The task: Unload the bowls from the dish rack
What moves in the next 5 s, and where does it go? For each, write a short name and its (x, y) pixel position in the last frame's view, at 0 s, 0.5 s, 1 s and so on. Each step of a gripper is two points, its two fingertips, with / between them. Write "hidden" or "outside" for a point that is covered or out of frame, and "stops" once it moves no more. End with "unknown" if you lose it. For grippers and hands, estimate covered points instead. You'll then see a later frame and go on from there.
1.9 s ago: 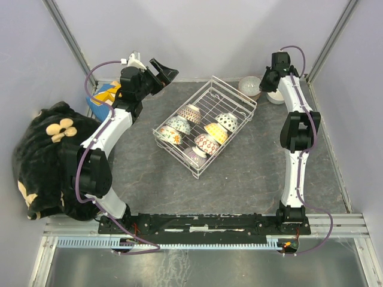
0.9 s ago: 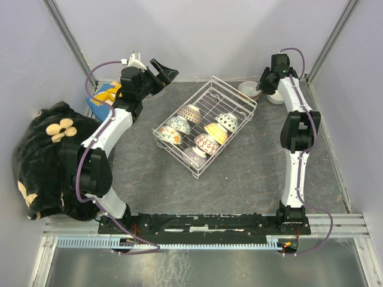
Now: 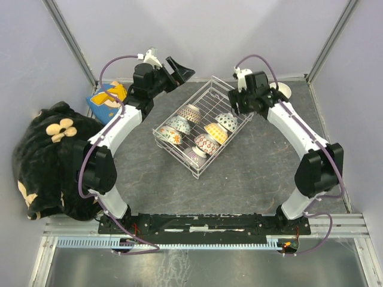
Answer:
white wire dish rack: (205, 125) (205, 125) (205, 125) (205, 125) (204, 125) (199, 124) (189, 122) (186, 122) stops
dotted bowl with red interior: (227, 121) (227, 121) (227, 121) (227, 121) (226, 121) (221, 119) (212, 114) (208, 112) stops
yellow checked bowl: (216, 133) (216, 133) (216, 133) (216, 133) (216, 132) (212, 130) (204, 127) (201, 125) stops
red diamond patterned bowl: (206, 143) (206, 143) (206, 143) (206, 143) (206, 143) (204, 142) (198, 139) stops
brown lattice patterned bowl: (190, 114) (190, 114) (190, 114) (190, 114) (189, 114) (184, 114) (175, 114) (171, 114) stops
blue-green patterned bowl: (179, 125) (179, 125) (179, 125) (179, 125) (178, 125) (174, 125) (167, 126) (163, 127) stops
orange flower bowl: (169, 135) (169, 135) (169, 135) (169, 135) (169, 135) (166, 136) (160, 139) stops
robot's left gripper: (181, 79)/(193, 71) (197, 82)/(210, 75) (201, 86)/(214, 79) (201, 88)/(214, 80) (188, 82)/(201, 74) (186, 84)/(198, 76) (174, 82)/(186, 73) (178, 83)/(191, 75) (191, 88)/(203, 80) (198, 95)/(211, 88) (177, 96)/(191, 86)
robot's right gripper: (231, 111)/(245, 106) (229, 124)/(244, 117) (240, 116)/(257, 113) (245, 115)/(258, 117) (241, 115)/(249, 117) (242, 113)/(244, 114) (226, 104)/(228, 104) (222, 102)/(234, 102) (222, 105)/(233, 99) (219, 112)/(229, 104) (218, 109)/(228, 102)

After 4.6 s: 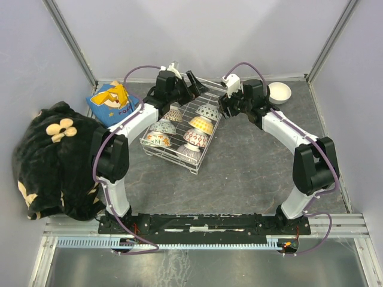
yellow checked bowl: (201, 125) (201, 125) (201, 125) (201, 125) (200, 125) (196, 123) (192, 122) stops
red diamond patterned bowl: (196, 138) (196, 138) (196, 138) (196, 138) (195, 137) (190, 136) (185, 134) stops
purple striped bowl: (189, 153) (189, 153) (189, 153) (189, 153) (188, 153) (182, 150) (176, 148) stops
brown lattice patterned bowl: (171, 114) (171, 114) (171, 114) (171, 114) (170, 113) (167, 111) (165, 109) stops
blue-green patterned bowl: (163, 127) (163, 127) (163, 127) (163, 127) (163, 126) (159, 123) (156, 120) stops
orange flower bowl: (158, 139) (158, 139) (158, 139) (158, 139) (157, 139) (153, 135) (148, 132) stops
robot's left gripper: (194, 97)/(207, 89) (172, 94)/(187, 85) (162, 88)/(176, 78) (162, 84)/(175, 73) (156, 79)/(170, 68) (154, 81)/(168, 70) (157, 83)/(171, 73) (179, 88)/(192, 79) (190, 94)/(202, 85) (193, 97)/(205, 88) (194, 102)/(206, 92)
robot's right gripper: (219, 110)/(228, 102) (219, 106)/(228, 100) (226, 111)/(238, 108) (216, 146)/(227, 142) (206, 154)/(216, 149) (199, 154)/(209, 149) (194, 148)/(204, 142) (209, 106)/(221, 100) (210, 110)/(221, 100) (207, 113)/(217, 102) (205, 114)/(215, 104)

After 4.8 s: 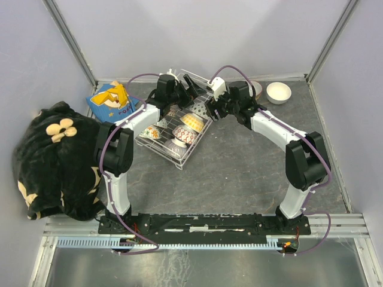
robot's left gripper: (194, 102)/(206, 92) (195, 102)/(206, 92) (196, 101)/(207, 91) (197, 101)/(208, 91) (198, 99)/(209, 89) (200, 97)/(210, 87) stops
robot's right gripper: (206, 114)/(216, 103) (204, 118)/(213, 106) (204, 118)/(213, 106) (205, 119)/(214, 107) (205, 117)/(213, 107) (206, 115)/(214, 107) (207, 110)/(214, 103) (207, 105)/(212, 101) (208, 103)/(212, 99) (210, 101)/(213, 100) (213, 100)/(213, 100)

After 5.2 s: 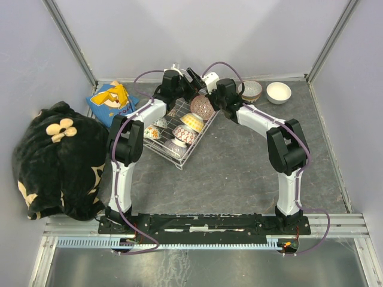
dotted bowl with red interior: (203, 107) (205, 104) (213, 91) (234, 68) (243, 71) (249, 79) (250, 85) (251, 86) stops
robot's left gripper: (200, 94)/(210, 84) (192, 88)/(201, 76) (185, 83)/(194, 71) (183, 87)/(193, 75) (183, 89)/(193, 78) (183, 90)/(194, 80) (183, 90)/(195, 80) (183, 87)/(195, 76) stops
robot's right gripper: (213, 100)/(213, 100) (216, 99)/(216, 99) (223, 89)/(223, 89) (246, 68)/(246, 68) (259, 61)/(259, 61) (260, 84)/(260, 84) (263, 85)/(263, 85) (263, 87)/(263, 87) (262, 88)/(262, 88) (259, 87)/(263, 89) (261, 81)/(269, 83)

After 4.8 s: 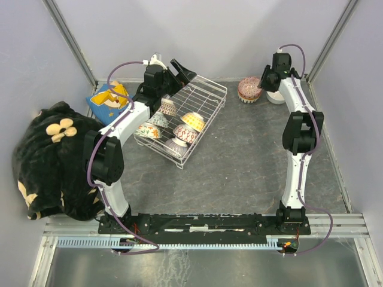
robot's left gripper: (183, 85)/(195, 74) (182, 91)/(195, 81) (182, 96)/(195, 87) (184, 101)/(197, 92) (185, 106)/(198, 97) (187, 108)/(199, 99) (187, 111)/(200, 102) (188, 112)/(200, 103) (189, 111)/(202, 102) (191, 109)/(204, 100) (193, 106)/(206, 98)
robot's right gripper: (259, 87)/(265, 89) (248, 77)/(260, 77) (202, 108)/(214, 101) (186, 126)/(196, 116) (185, 123)/(195, 113) (184, 125)/(194, 115) (185, 124)/(194, 114) (186, 122)/(193, 115) (187, 121)/(193, 115) (189, 119)/(195, 114) (191, 117)/(197, 112)

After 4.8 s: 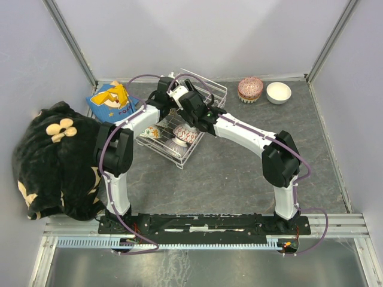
yellow checked bowl: (192, 121) (192, 121) (192, 121) (192, 121) (192, 121) (192, 121) (192, 117) (191, 114) (207, 104) (209, 103) (208, 90)
robot's left gripper: (193, 107)/(205, 99) (194, 106)/(207, 97) (194, 105)/(207, 97) (194, 105)/(207, 96) (193, 105)/(206, 96) (192, 105)/(205, 97) (190, 101)/(203, 91) (185, 99)/(197, 89) (183, 85)/(195, 75) (183, 86)/(194, 76) (176, 83)/(188, 73)
robot's right gripper: (191, 117)/(196, 113) (193, 116)/(198, 112) (195, 115)/(199, 112) (197, 114)/(199, 112) (199, 112)/(200, 111) (202, 110)/(202, 110) (207, 108)/(207, 108) (200, 111)/(200, 111) (219, 101)/(219, 101) (221, 102)/(221, 102) (220, 87)/(220, 87)

